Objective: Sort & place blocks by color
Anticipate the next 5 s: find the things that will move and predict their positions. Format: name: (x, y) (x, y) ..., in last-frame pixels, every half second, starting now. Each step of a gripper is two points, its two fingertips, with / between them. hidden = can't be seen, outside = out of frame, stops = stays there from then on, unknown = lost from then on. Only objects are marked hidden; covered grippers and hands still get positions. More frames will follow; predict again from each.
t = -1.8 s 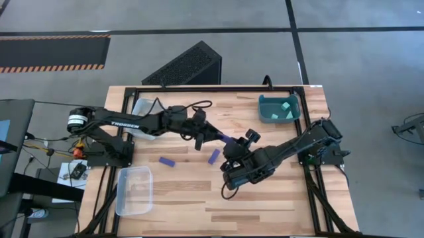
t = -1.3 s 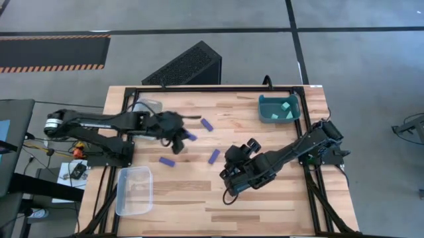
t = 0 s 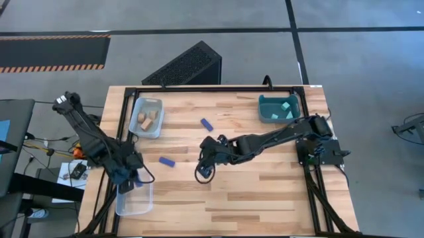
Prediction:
blue rectangular block: (137, 180) (139, 184) (141, 187) (142, 190) (145, 182) stops
blue rectangular block: hidden hidden hidden hidden hidden hidden hidden (196, 139) hidden (200, 128) (194, 122)
robot's left gripper: (138, 177)/(138, 179) (136, 184)/(136, 186) (135, 189)/(135, 191) (137, 184)/(138, 190) (140, 180)/(141, 189) (147, 172)/(150, 180) (167, 141)/(169, 146) (187, 133)/(188, 137) (198, 129)/(199, 133) (201, 131)/(201, 132) (193, 121)/(193, 122)
robot's right gripper: (197, 161)/(204, 152) (195, 164)/(200, 156) (195, 163)/(199, 153) (206, 163)/(205, 153) (216, 161)/(212, 152) (212, 160)/(212, 156) (200, 149)/(202, 144) (197, 141)/(200, 137) (201, 139)/(204, 135) (201, 138)/(205, 133) (216, 141)/(223, 134)

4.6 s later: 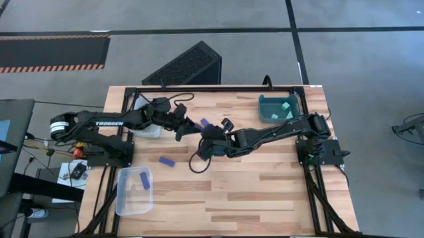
blue rectangular block: (200, 128) (192, 120) (193, 124) (169, 150) (145, 177) (141, 183) (142, 181) stops
robot's left gripper: (200, 128)/(201, 129) (191, 120)/(192, 121) (193, 124)/(194, 125) (182, 155)/(182, 156) (145, 173)/(145, 174) (137, 188)/(137, 189) (138, 182)/(140, 190) (154, 160)/(154, 168) (151, 139)/(151, 148) (151, 134)/(151, 144) (153, 132)/(153, 142)
robot's right gripper: (201, 138)/(206, 133) (220, 142)/(227, 136) (217, 155)/(221, 150) (227, 165)/(230, 160) (224, 167)/(227, 162) (221, 163)/(223, 159) (217, 156)/(221, 151) (209, 137)/(215, 131) (205, 129)/(213, 125) stops

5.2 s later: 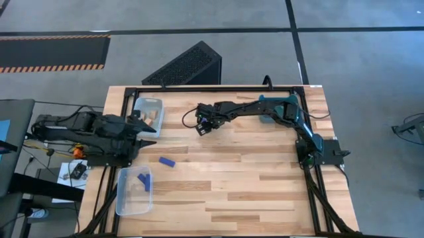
blue rectangular block: (207, 124) (207, 123) (208, 129) (209, 135) (210, 140) (212, 144) (211, 146) (209, 144) (208, 156) hidden hidden
robot's left gripper: (156, 132)/(156, 142) (170, 127)/(171, 136) (174, 126)/(175, 134) (181, 120)/(184, 127) (201, 128)/(203, 133) (207, 132)/(210, 137) (211, 137)/(211, 137) (208, 135)/(208, 135) (185, 141)/(185, 141) (175, 154)/(175, 154) (172, 156)/(172, 156)
robot's right gripper: (205, 129)/(212, 126) (209, 131)/(213, 129) (214, 149)/(217, 146) (211, 157)/(214, 153) (214, 145)/(217, 141) (216, 149)/(219, 144) (215, 148)/(219, 144) (214, 147)/(218, 141) (208, 149)/(215, 141) (209, 157)/(214, 149) (215, 163)/(222, 158)

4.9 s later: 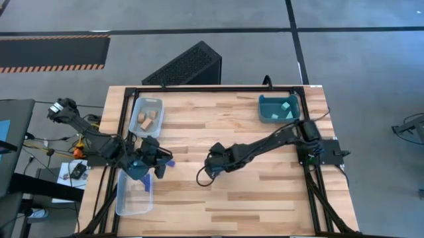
blue rectangular block: hidden hidden hidden hidden (184, 153) (184, 151) (182, 146) (179, 142) (177, 143) (176, 144) (171, 153)
robot's left gripper: (173, 156)/(173, 156) (168, 157)/(168, 158) (164, 153)/(166, 157) (167, 154)/(170, 158) (180, 153)/(182, 158) (184, 149)/(185, 160) (185, 153)/(185, 164) (183, 141)/(185, 150) (188, 137)/(189, 147) (190, 141)/(190, 145) (180, 149)/(181, 153)
robot's right gripper: (215, 163)/(222, 158) (214, 167)/(222, 163) (211, 164)/(214, 162) (192, 152)/(194, 150) (172, 146)/(174, 144) (175, 143)/(177, 140) (172, 144)/(173, 141) (171, 142)/(172, 138) (170, 146)/(171, 142) (171, 147)/(171, 143) (172, 150)/(174, 138)

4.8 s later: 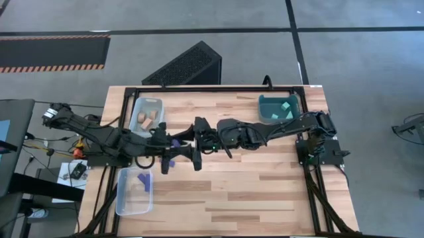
blue rectangular block: (177, 145) (158, 169) (144, 188) (143, 198) (142, 204) stops
robot's left gripper: (188, 145)/(188, 148) (162, 169)/(163, 172) (139, 191)/(140, 194) (133, 193)/(136, 201) (135, 180)/(138, 190) (138, 164)/(141, 175) (142, 159)/(144, 169) (142, 158)/(144, 168) (143, 156)/(146, 166) (145, 154)/(149, 164) (150, 154)/(154, 164)
robot's right gripper: (171, 150)/(172, 138) (181, 143)/(185, 132) (184, 161)/(188, 151) (174, 173)/(177, 162) (169, 170)/(173, 157) (172, 158)/(177, 147) (178, 163)/(181, 155) (169, 168)/(172, 159) (176, 173)/(178, 162) (182, 165)/(183, 165) (201, 158)/(201, 158)

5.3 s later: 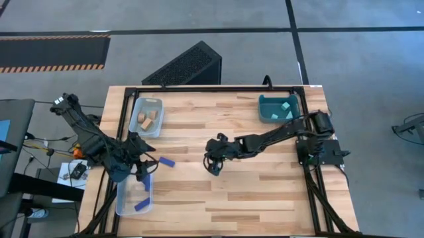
blue rectangular block: (167, 161) (167, 161) (167, 161) (168, 160) (169, 159) (179, 145) (188, 132) (189, 133) (189, 129) (180, 130) (150, 156)
robot's left gripper: (156, 151)/(159, 161) (165, 147)/(167, 159) (160, 135)/(161, 147) (147, 132)/(148, 143) (147, 129)/(149, 139) (146, 123)/(152, 128) (160, 133)/(166, 137) (177, 128)/(181, 132) (188, 131)/(189, 133) (183, 127)/(184, 127) (146, 157)/(146, 158)
robot's right gripper: (204, 157)/(204, 156) (184, 161)/(186, 156) (169, 170)/(171, 158) (169, 171)/(172, 159) (174, 161)/(175, 158) (183, 142)/(183, 138) (194, 132)/(194, 128) (196, 136)/(196, 132) (196, 133)/(196, 129) (196, 130)/(200, 118) (213, 122)/(220, 111)

